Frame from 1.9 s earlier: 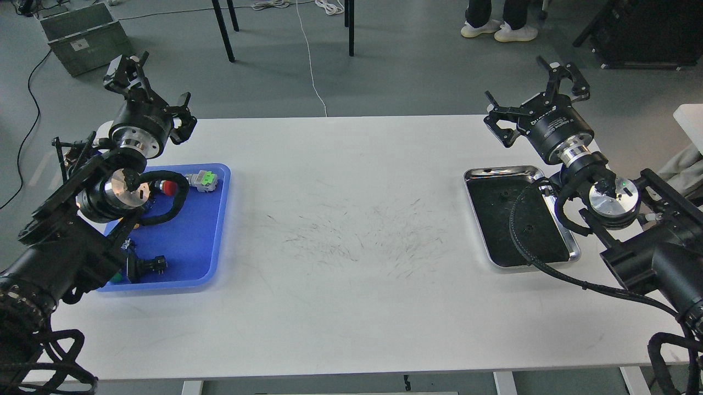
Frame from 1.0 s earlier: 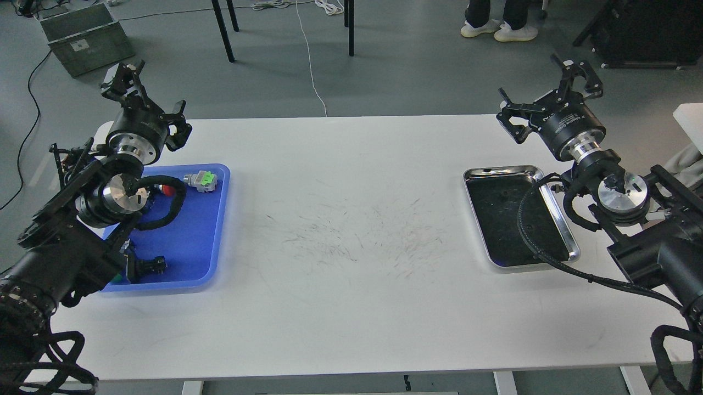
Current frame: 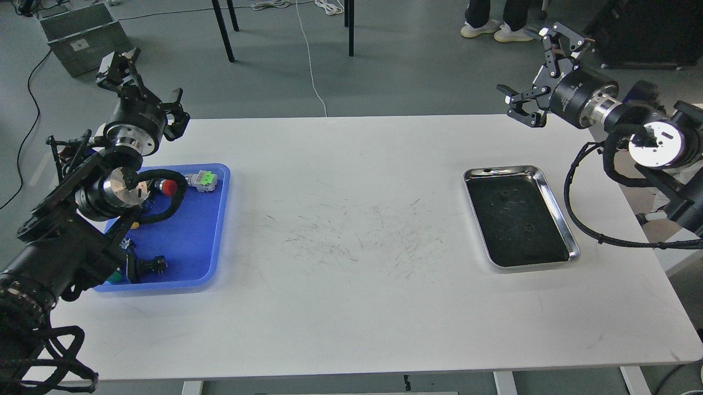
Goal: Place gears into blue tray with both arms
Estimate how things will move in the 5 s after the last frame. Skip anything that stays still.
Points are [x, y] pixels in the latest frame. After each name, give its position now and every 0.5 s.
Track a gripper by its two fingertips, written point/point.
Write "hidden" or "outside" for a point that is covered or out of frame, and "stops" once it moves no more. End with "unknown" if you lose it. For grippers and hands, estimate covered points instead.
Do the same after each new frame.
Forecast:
small black gear: [492, 199] [492, 199] [492, 199] [492, 199] [492, 199] [492, 199] [492, 199] [490, 198] [466, 124] [347, 104] [305, 157]
robot's right gripper: [530, 34]/[503, 85] [529, 29]/[521, 84] [494, 145]/[531, 159] [511, 182]/[553, 183] [499, 187]/[539, 188] [493, 197]/[527, 197] [496, 193]/[520, 192] [503, 194]/[510, 194] [491, 136]/[493, 136] [351, 79]/[353, 80] [322, 160]/[323, 161]

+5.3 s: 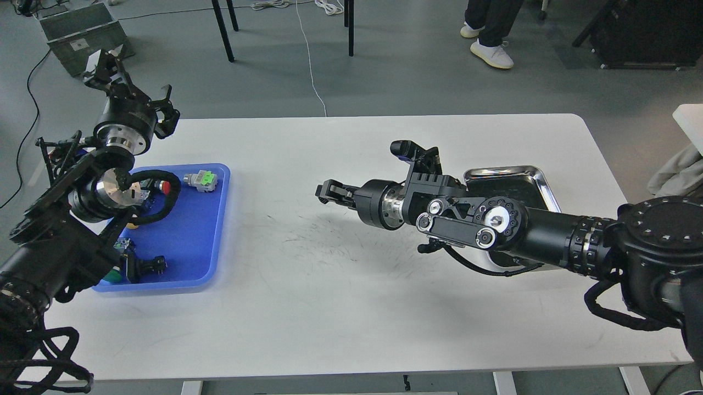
small black gear: [320, 193] [326, 226] [335, 240] [336, 242] [334, 242] [333, 241] [333, 241] [333, 241] [333, 241] [333, 241] [333, 234]
robot's left gripper: [125, 49]/[168, 85] [126, 49]/[169, 84] [126, 48]/[169, 83] [123, 45]/[165, 81] [190, 17]/[216, 65] [311, 135]/[293, 150] [353, 232]/[323, 207] [349, 246]/[321, 220] [345, 250]/[325, 231] [340, 245]/[332, 237] [339, 241]/[337, 240]
robot's right gripper: [323, 195]/[325, 196] [330, 230]/[336, 232] [322, 220]/[350, 230] [342, 122]/[367, 148] [481, 11]/[463, 58] [595, 83]/[556, 120] [586, 107]/[548, 142] stops

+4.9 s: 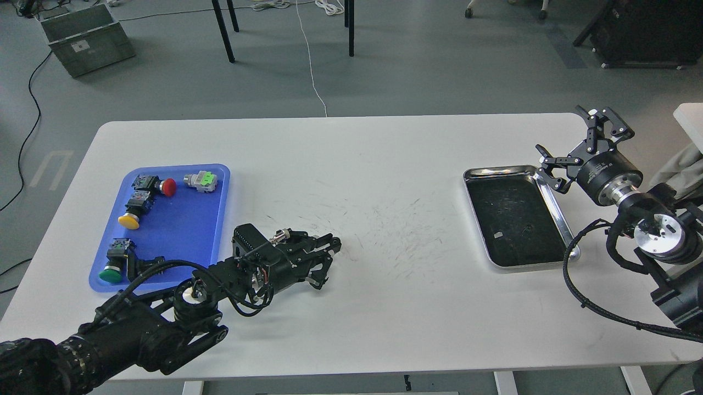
small black gear: [335, 241] [304, 193] [213, 151] [187, 195] [185, 207] stops
robot's left gripper: [339, 244]/[337, 243] [318, 191]/[317, 190] [209, 161]/[207, 160] [188, 192]/[186, 192] [190, 206]/[185, 204] [195, 207]/[169, 200] [201, 113]/[169, 114] outside/[211, 42] [221, 53]/[249, 94] [211, 54]/[238, 95] [209, 54]/[236, 95]
robot's right gripper: [581, 110]/[543, 145] [581, 105]/[543, 140] [585, 104]/[547, 140] [585, 103]/[547, 139] [583, 104]/[545, 140] [580, 105]/[543, 140] [580, 94]/[542, 130] [574, 90]/[538, 127] [581, 59]/[547, 104] [553, 115]/[574, 147] [559, 205]/[601, 210]

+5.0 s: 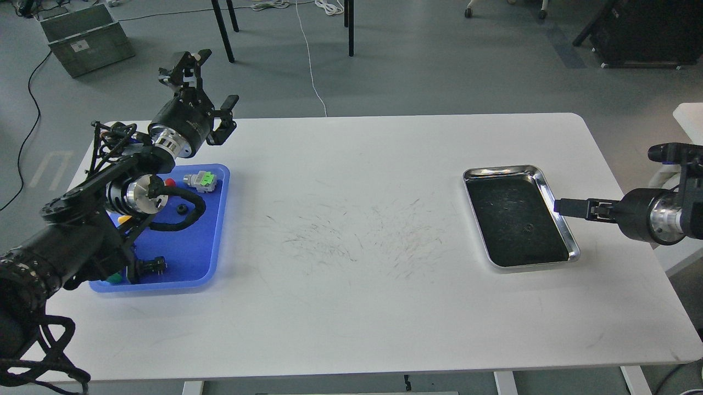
small black gear: [531, 230] [531, 230] [531, 230] [531, 230] [531, 230] [531, 227] [509, 177] [470, 123] [342, 147] [337, 165] [330, 224]
robot's right gripper: [559, 206]/[601, 210] [528, 215]/[566, 218] [522, 225]/[552, 226] [526, 228]/[549, 228] [530, 229]/[544, 229] [532, 227]/[538, 227] [525, 189]/[530, 188] [473, 116]/[478, 116] [343, 145]/[349, 145] [340, 163]/[346, 163] [331, 217]/[336, 217]

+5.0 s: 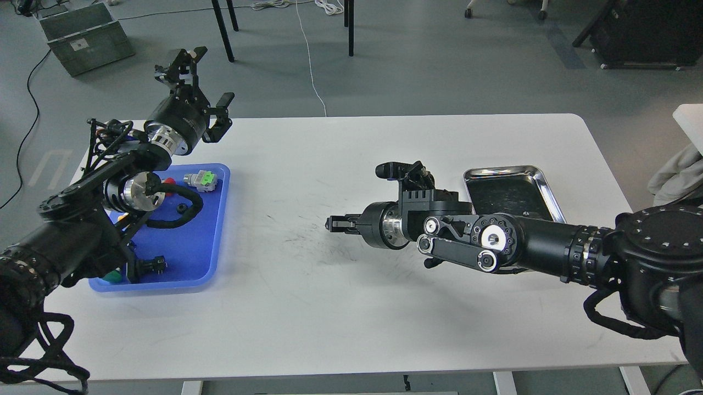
small black gear: [330, 225] [330, 234] [324, 248] [324, 248] [324, 248] [324, 248] [324, 248] [324, 248] [324, 248] [320, 237] [294, 203]
robot's left gripper: [204, 52]/[231, 93] [205, 52]/[232, 93] [206, 52]/[232, 93] [198, 49]/[225, 90] [169, 23]/[197, 71] [291, 106]/[279, 134] [352, 229]/[324, 205] [349, 247]/[325, 219] [335, 252]/[318, 234] [327, 247]/[325, 245] [297, 194]/[294, 192]
robot's right gripper: [331, 219]/[336, 219] [324, 232]/[342, 233] [310, 220]/[343, 222] [324, 130]/[352, 151] [457, 24]/[451, 72] [592, 51]/[555, 94] [598, 81]/[560, 120] [583, 99]/[549, 137] [582, 96]/[548, 134] [581, 94]/[546, 133] [582, 87]/[547, 126]

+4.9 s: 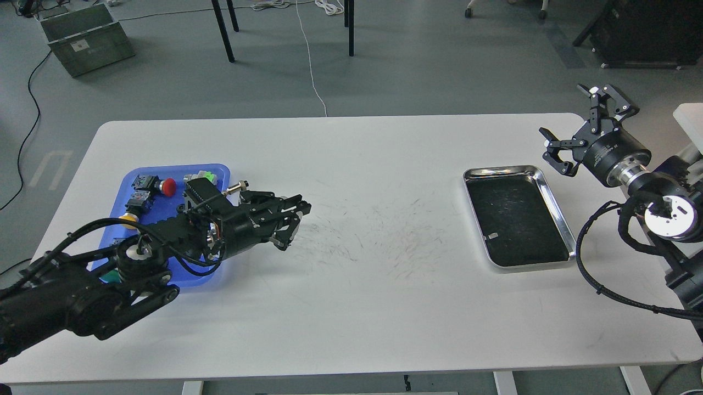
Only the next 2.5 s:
small black gear: [305, 206] [220, 193] [190, 228] [183, 230] stops
robot's left gripper: [308, 205]/[306, 203] [214, 209]/[211, 207] [192, 226]/[189, 224] [194, 231]/[173, 222] [203, 181]/[169, 169] [171, 27]/[176, 67]
robot's right gripper: [582, 88]/[547, 127] [585, 85]/[550, 125] [584, 87]/[548, 126] [583, 87]/[547, 126] [586, 76]/[549, 116] [576, 50]/[537, 91]

